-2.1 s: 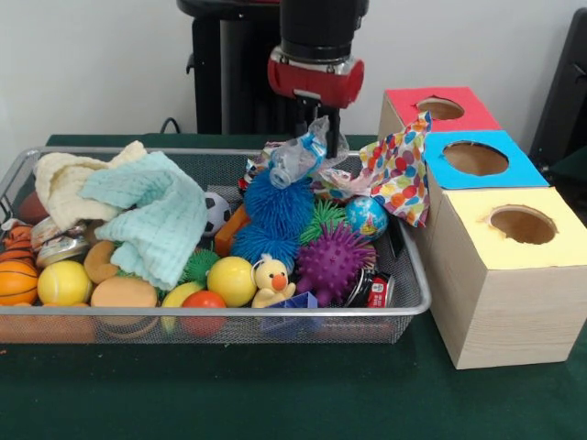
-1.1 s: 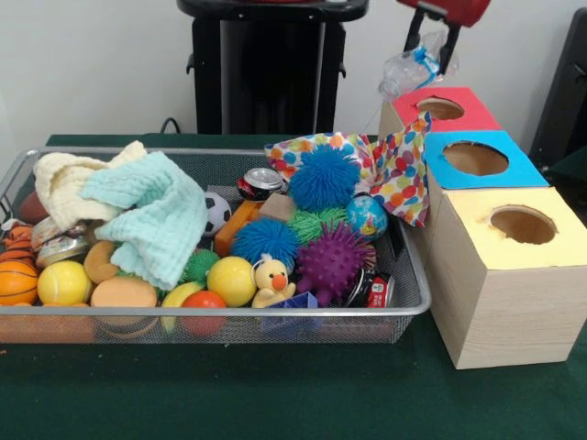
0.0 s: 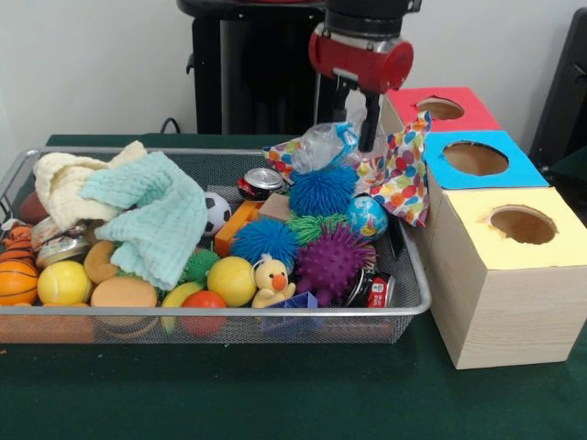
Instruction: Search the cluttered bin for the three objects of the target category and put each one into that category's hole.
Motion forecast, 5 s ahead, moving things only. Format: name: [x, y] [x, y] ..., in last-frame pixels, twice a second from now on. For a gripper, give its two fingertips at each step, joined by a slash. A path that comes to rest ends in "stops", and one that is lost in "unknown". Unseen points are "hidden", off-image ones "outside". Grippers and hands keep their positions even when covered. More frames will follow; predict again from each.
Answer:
crushed clear plastic bottle: [338, 145] [382, 154] [453, 99] [435, 107] [384, 166] [408, 139] [455, 104] [454, 106] [432, 146] [431, 153] [439, 153]
blue spiky rubber ball: [323, 190] [323, 187] [330, 182] [331, 182] [326, 185] [329, 185] stops
robot gripper: [337, 134]/[365, 151] [378, 146]/[408, 163] [447, 89]/[479, 104] [429, 98]/[460, 115] [382, 155]/[411, 174] [406, 132]/[433, 150] [452, 94]/[481, 112] [452, 97]/[480, 114] [433, 136]/[458, 155] [433, 143]/[457, 163] [444, 145]/[465, 166]

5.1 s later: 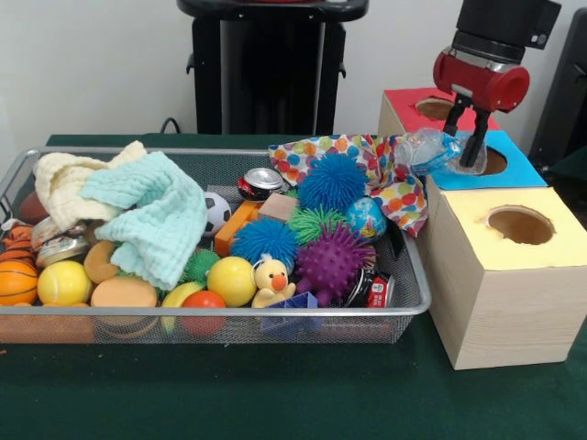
crushed clear plastic bottle: [440, 153] [443, 153] [445, 152] [449, 151] [457, 150] [461, 151] stops
robot gripper: [445, 145]/[466, 167] [450, 146]/[468, 169] [451, 147]/[469, 170] [456, 145]/[473, 169] [464, 145]/[482, 168] [468, 146]/[485, 169] [470, 143]/[484, 166] [471, 139]/[485, 162] [473, 140]/[487, 163] [474, 143]/[488, 166] [474, 145]/[489, 168]

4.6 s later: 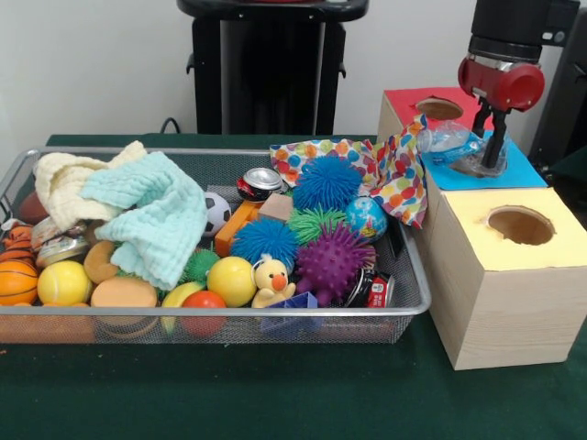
robot gripper: [474, 145]/[488, 168] [473, 145]/[489, 168] [467, 147]/[487, 169] [457, 149]/[480, 171] [453, 152]/[479, 173] [454, 153]/[481, 175] [456, 154]/[482, 175] stops

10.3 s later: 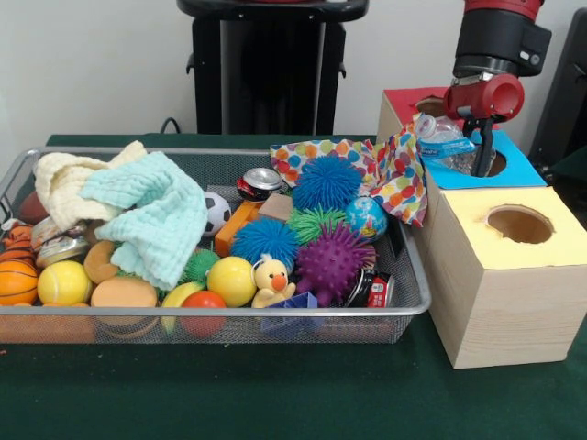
crushed clear plastic bottle: [452, 146] [452, 146] [452, 146] [452, 146] [452, 146] [453, 146] [460, 145] [468, 141] [469, 137] [469, 145] [468, 151]
robot gripper: [460, 159]/[479, 178] [461, 159]/[479, 179] [461, 159]/[479, 179] [461, 159]/[479, 179] [461, 160]/[479, 180] [462, 160]/[480, 181] [469, 158]/[492, 176] [475, 150]/[501, 166] [476, 142]/[502, 157] [478, 148]/[505, 163] [477, 155]/[505, 171]

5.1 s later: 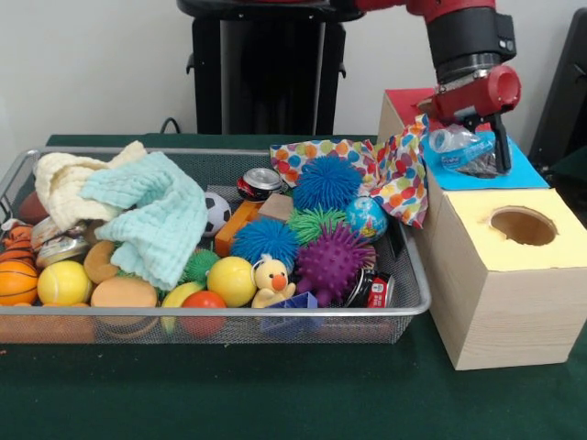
crushed clear plastic bottle: [468, 151] [477, 106] [467, 18] [437, 38] [431, 67] [442, 106] [462, 147] [486, 166] [493, 162] [483, 153] [473, 152]
robot gripper: [476, 156]/[504, 172] [476, 114]/[504, 132] [461, 21]/[486, 42] [434, 35]/[460, 67] [428, 64]/[453, 98] [439, 99]/[465, 135] [459, 138]/[486, 175] [484, 159]/[514, 198] [494, 155]/[522, 193] [487, 147]/[512, 182] [480, 148]/[504, 181]

